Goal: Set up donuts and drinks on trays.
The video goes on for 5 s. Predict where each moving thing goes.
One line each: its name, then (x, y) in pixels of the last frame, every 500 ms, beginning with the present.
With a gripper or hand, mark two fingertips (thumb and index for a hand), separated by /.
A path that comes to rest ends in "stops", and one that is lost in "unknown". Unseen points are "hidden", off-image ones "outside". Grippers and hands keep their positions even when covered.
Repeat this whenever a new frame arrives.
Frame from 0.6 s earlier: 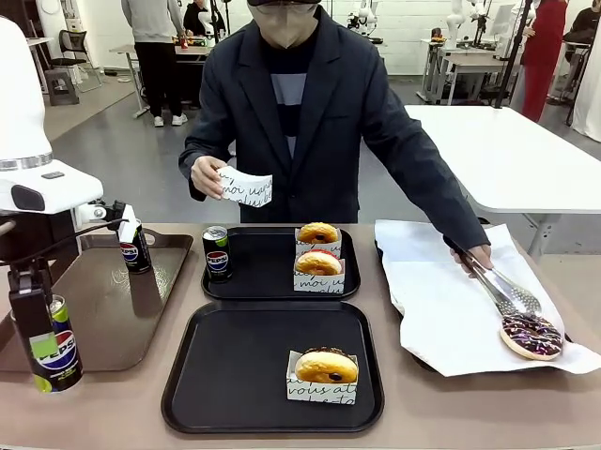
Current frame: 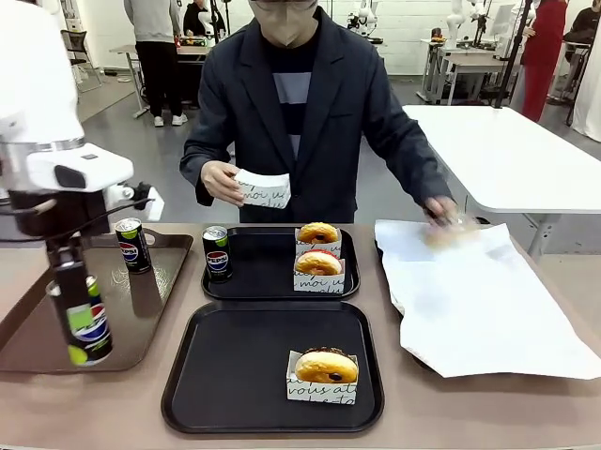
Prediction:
black and green Pepsi can: (82, 322) (147, 296) (211, 270) (218, 304) (18, 377) (51, 349) (162, 307) (187, 310) (212, 314) (225, 316) (224, 317)
chocolate sprinkle donut: (451, 233) (380, 214) (310, 194) (320, 285) (321, 310) stops
white printed paper donut holder: (261, 188) (279, 197) (296, 205) (322, 304) (323, 325) stops
metal serving tongs: (447, 222) (406, 190) (365, 158) (415, 132) (425, 131) (392, 139) (361, 143) (361, 144) (362, 145) (367, 147) (377, 150)
human hand on the left: (240, 172)/(240, 188) (255, 182)/(257, 196) (270, 192)/(273, 205) (298, 273)/(296, 307) (298, 297)/(289, 319) (245, 189)/(246, 197) outside outside outside outside outside
human hand on the right: (454, 218)/(439, 223) (419, 190)/(410, 199) (384, 161)/(382, 175) (418, 143)/(410, 162) (424, 143)/(413, 161) (393, 157)/(380, 170) (367, 160)/(350, 172) (368, 161)/(351, 172) (369, 162)/(351, 173) (373, 164)/(355, 175) (382, 168)/(363, 178)
robot's left gripper: (83, 325)/(79, 305) (165, 279)/(155, 262) (225, 265)/(213, 250) (214, 314)/(204, 297) (10, 391)/(15, 354) (48, 363)/(50, 330) (163, 315)/(157, 289) (228, 309)/(220, 289) (233, 318)/(225, 299) (229, 321)/(222, 302) (231, 317)/(221, 291)

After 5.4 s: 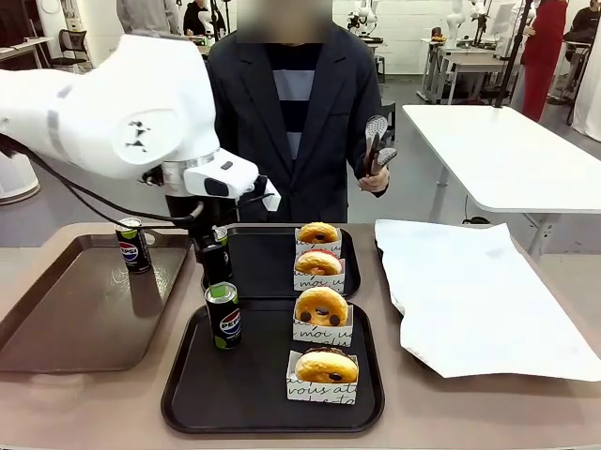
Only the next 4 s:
metal serving tongs: (377, 152) (377, 153) (376, 154) (376, 155) (374, 156) (371, 157) (365, 160) (366, 161) (358, 174)
human hand on the right: (381, 170)/(362, 179) (382, 172)/(362, 181) (382, 172)/(362, 181) (381, 173)/(362, 182) (380, 173)/(361, 183) (378, 174)/(358, 183) (375, 177)/(355, 185) (376, 178)/(356, 186) (366, 178)/(347, 185)
robot's left gripper: (221, 295)/(208, 263) (183, 328)/(172, 290) (182, 328)/(172, 291) (180, 306)/(166, 273) (85, 243)/(60, 237) (10, 197)/(15, 216) outside stops

